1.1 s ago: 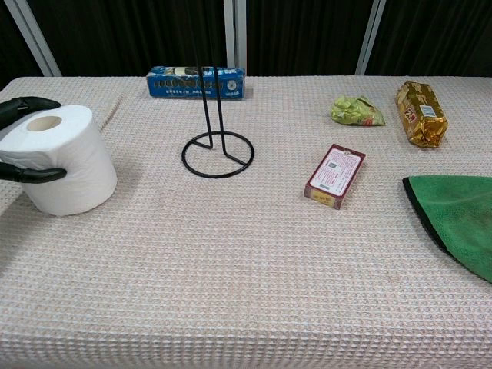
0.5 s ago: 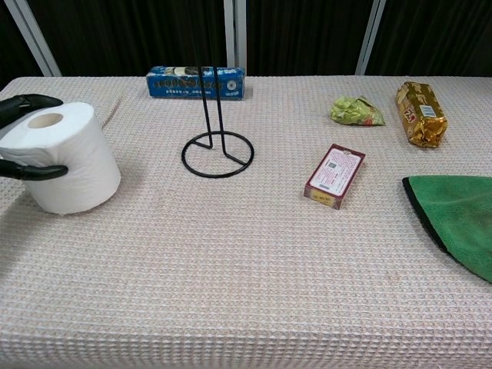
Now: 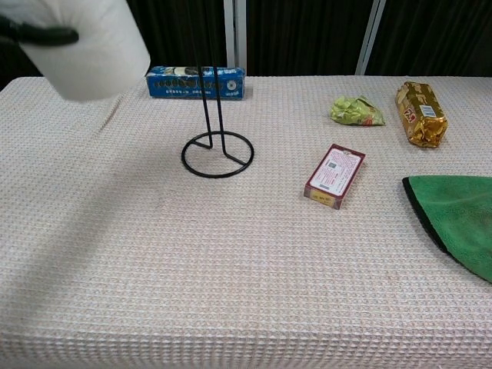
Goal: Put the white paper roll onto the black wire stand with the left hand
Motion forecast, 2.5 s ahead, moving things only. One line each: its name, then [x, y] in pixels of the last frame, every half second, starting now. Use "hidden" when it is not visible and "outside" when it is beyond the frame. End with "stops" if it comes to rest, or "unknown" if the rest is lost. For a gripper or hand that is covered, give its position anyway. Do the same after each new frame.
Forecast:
white paper roll: [77, 35] hidden hidden [198, 0] [201, 6] [208, 70]

